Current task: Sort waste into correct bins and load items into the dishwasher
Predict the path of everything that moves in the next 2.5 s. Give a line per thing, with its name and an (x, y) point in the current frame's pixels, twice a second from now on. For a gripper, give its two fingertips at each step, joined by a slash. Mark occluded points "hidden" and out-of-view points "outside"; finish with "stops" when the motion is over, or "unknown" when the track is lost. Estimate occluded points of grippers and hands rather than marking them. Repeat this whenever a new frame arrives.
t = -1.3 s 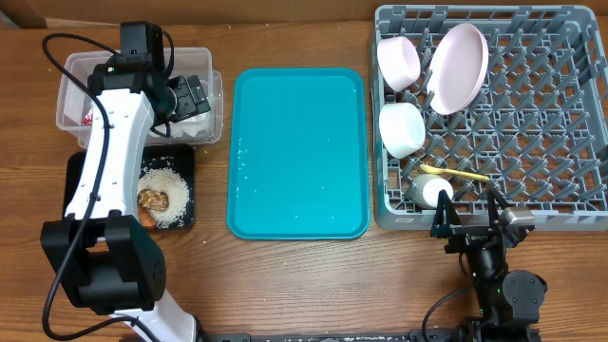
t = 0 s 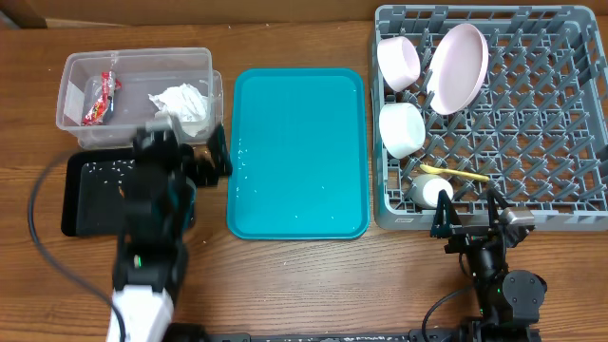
robot's left gripper: (171, 139)/(220, 134) (153, 189)/(204, 185) (158, 204)/(206, 199) stops

